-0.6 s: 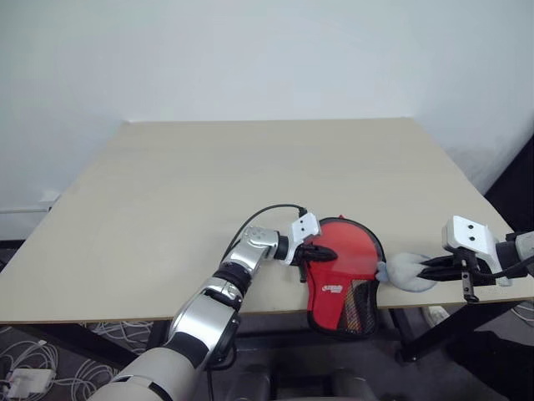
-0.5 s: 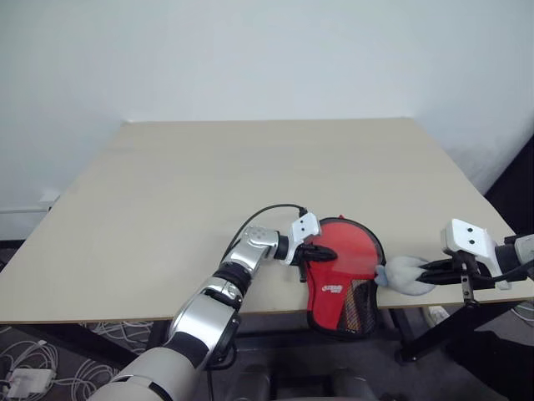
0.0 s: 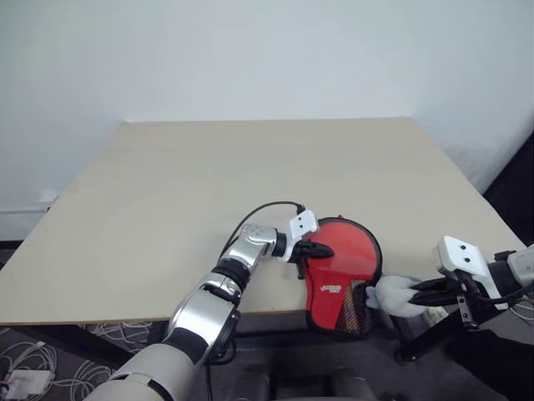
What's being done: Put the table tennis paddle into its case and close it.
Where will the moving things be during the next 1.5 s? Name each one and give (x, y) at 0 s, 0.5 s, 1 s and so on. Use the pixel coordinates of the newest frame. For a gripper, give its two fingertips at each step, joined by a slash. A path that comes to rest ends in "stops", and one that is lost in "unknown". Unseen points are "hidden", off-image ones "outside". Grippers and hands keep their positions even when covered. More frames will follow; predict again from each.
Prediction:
white and blue plush zipper charm: (399, 297) (387, 311) (388, 335) (390, 359)
right gripper: (410, 288)/(407, 302) (399, 302)/(399, 317) (400, 327)/(402, 344) (401, 351)/(406, 369)

